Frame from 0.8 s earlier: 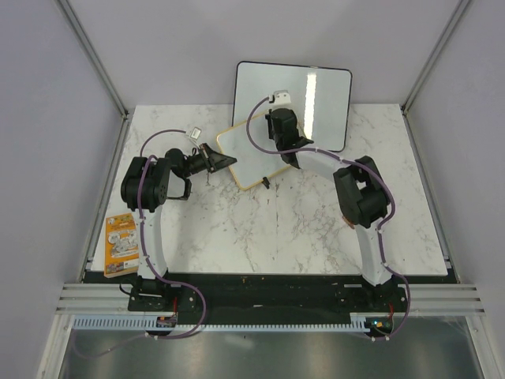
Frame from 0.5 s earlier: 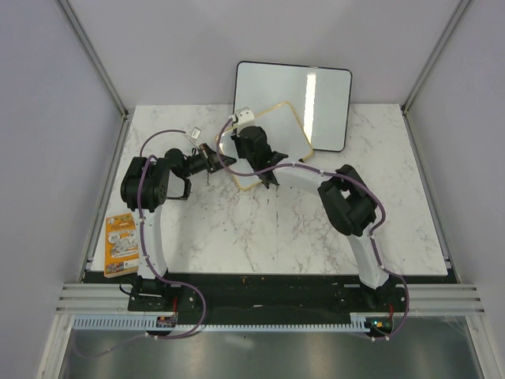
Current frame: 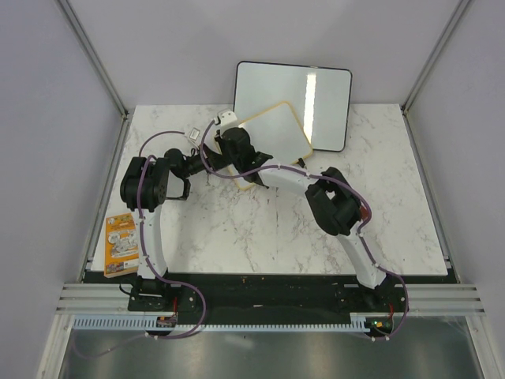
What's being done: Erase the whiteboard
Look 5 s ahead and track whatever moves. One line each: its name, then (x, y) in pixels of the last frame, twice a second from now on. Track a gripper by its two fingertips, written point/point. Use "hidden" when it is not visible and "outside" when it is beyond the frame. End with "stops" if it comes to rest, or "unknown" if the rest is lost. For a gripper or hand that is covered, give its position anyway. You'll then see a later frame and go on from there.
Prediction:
robot's left gripper: (235, 161)/(235, 161) (235, 161)/(235, 161) (235, 161)/(235, 161) (235, 161)/(235, 161) (235, 161)/(236, 161) (236, 160)/(236, 160) (236, 160)/(236, 160) (237, 160)/(237, 160) (238, 160)/(238, 160) (239, 161)/(239, 160) (242, 172)/(243, 171)
robot's right gripper: (224, 140)/(227, 139) (227, 134)/(229, 133) (238, 147)/(241, 146) (232, 134)/(234, 133) (253, 151)/(256, 151) (267, 157)/(269, 157) (268, 160)/(271, 160) (276, 172)/(278, 172) (289, 198)/(292, 197) (286, 211)/(297, 208) (287, 203)/(310, 198)

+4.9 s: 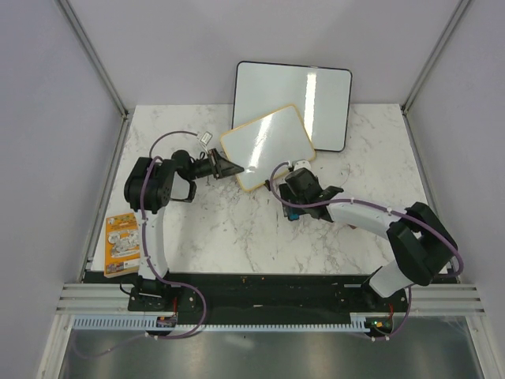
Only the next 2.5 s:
robot's left gripper: (242, 169)/(243, 169) (232, 177)/(234, 176) (227, 190)/(227, 190) (225, 185)/(225, 185) (224, 187)/(224, 187) (208, 175)/(222, 178)
robot's right gripper: (286, 208)/(308, 204) (306, 175)/(326, 176) (315, 168)/(315, 169) (311, 160)/(312, 160) (297, 171)/(298, 171) (307, 165)/(312, 167)

